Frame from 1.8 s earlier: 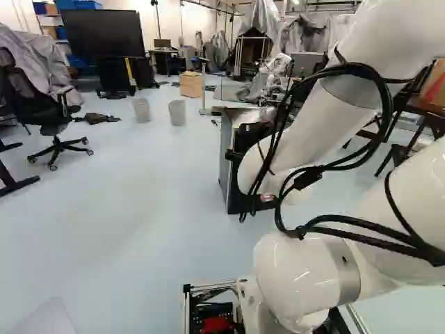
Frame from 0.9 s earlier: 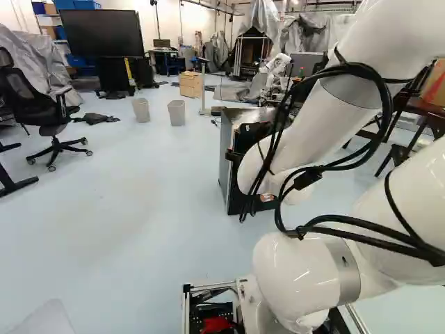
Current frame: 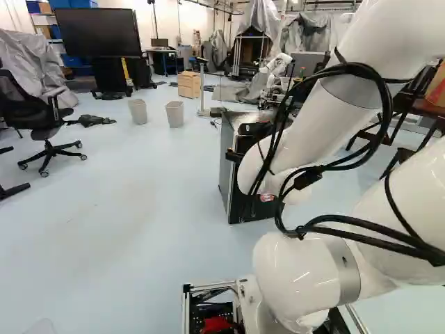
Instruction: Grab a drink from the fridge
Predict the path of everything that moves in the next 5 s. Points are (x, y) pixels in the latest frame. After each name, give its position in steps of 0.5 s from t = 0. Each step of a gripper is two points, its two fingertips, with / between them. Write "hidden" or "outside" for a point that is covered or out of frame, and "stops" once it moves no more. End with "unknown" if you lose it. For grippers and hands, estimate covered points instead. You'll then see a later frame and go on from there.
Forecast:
robot's right gripper: (230, 150)/(260, 149) (230, 150)/(260, 149) (230, 150)/(260, 149) (229, 150)/(259, 149) (225, 145)/(255, 146) (225, 144)/(256, 148) (225, 148)/(255, 154) (225, 151)/(254, 157) stops

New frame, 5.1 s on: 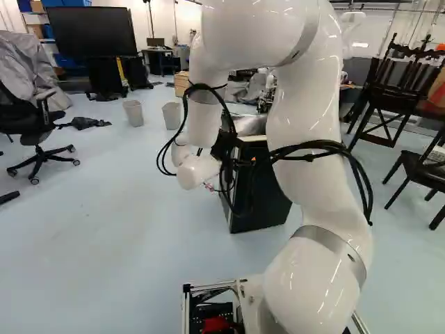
black mini fridge door: (268, 185) (268, 185) (268, 185) (268, 185) (268, 185) (268, 185) (268, 185) (269, 186) (274, 193) (279, 199) (281, 201)
robot's right gripper: (231, 146)/(254, 159) (234, 143)/(254, 159) (234, 140)/(253, 157) (237, 140)/(255, 157) (236, 142)/(256, 155) (236, 143)/(256, 157) (241, 143)/(260, 157) (243, 147)/(264, 161) (245, 153)/(269, 166) (256, 157)/(280, 170) (275, 161)/(300, 177)

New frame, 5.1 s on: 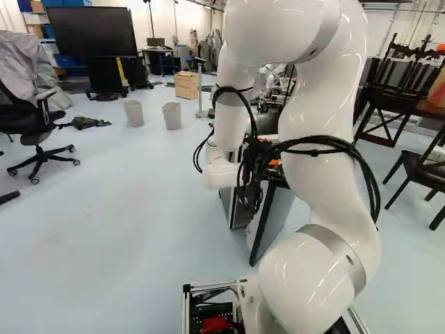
black mini fridge door: (281, 201) (290, 204) (300, 206) (312, 208) (324, 208) (332, 207) (335, 206) stops
robot's right gripper: (279, 162)/(304, 179) (295, 167)/(320, 185) (311, 171)/(336, 192) (330, 176)/(353, 200) (349, 181)/(370, 207) (368, 184)/(384, 212) (379, 185)/(392, 213) (377, 186)/(392, 214) (356, 177)/(382, 201) (334, 166)/(365, 185) (314, 164)/(345, 177)

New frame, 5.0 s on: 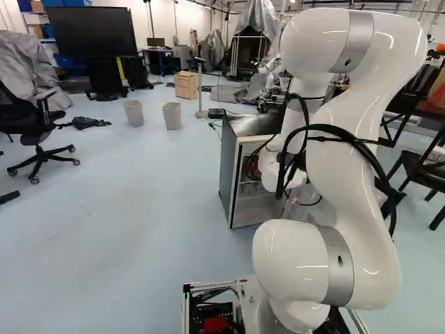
robot's right gripper: (314, 164)/(345, 177) (296, 164)/(325, 172) (278, 166)/(305, 170) (263, 168)/(288, 169) (257, 171)/(282, 172) (258, 176)/(282, 176) (254, 176)/(277, 176) (251, 176)/(273, 175) (250, 177)/(271, 176) (247, 177)/(268, 176) (247, 178)/(267, 177)

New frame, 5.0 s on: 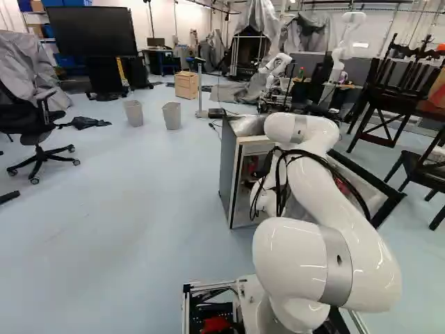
robot's right gripper: (247, 178)/(267, 177) (247, 179)/(266, 177) (246, 177)/(265, 175) (245, 173)/(264, 171) (244, 171)/(263, 169) (244, 170)/(263, 168) (244, 169)/(263, 167) (244, 168)/(262, 165) (244, 167)/(263, 165) stops

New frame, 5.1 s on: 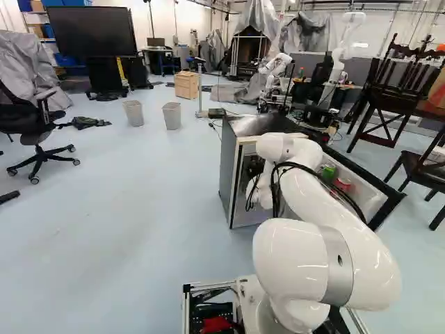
robot's right gripper: (247, 165)/(258, 163) (249, 163)/(256, 163) (250, 163)/(257, 162) (252, 167)/(259, 166) (253, 171)/(261, 171) (255, 175)/(263, 174) (258, 176)/(266, 176) (259, 175)/(267, 174) (260, 173)/(269, 173) (262, 174)/(271, 174) (263, 171)/(273, 171)

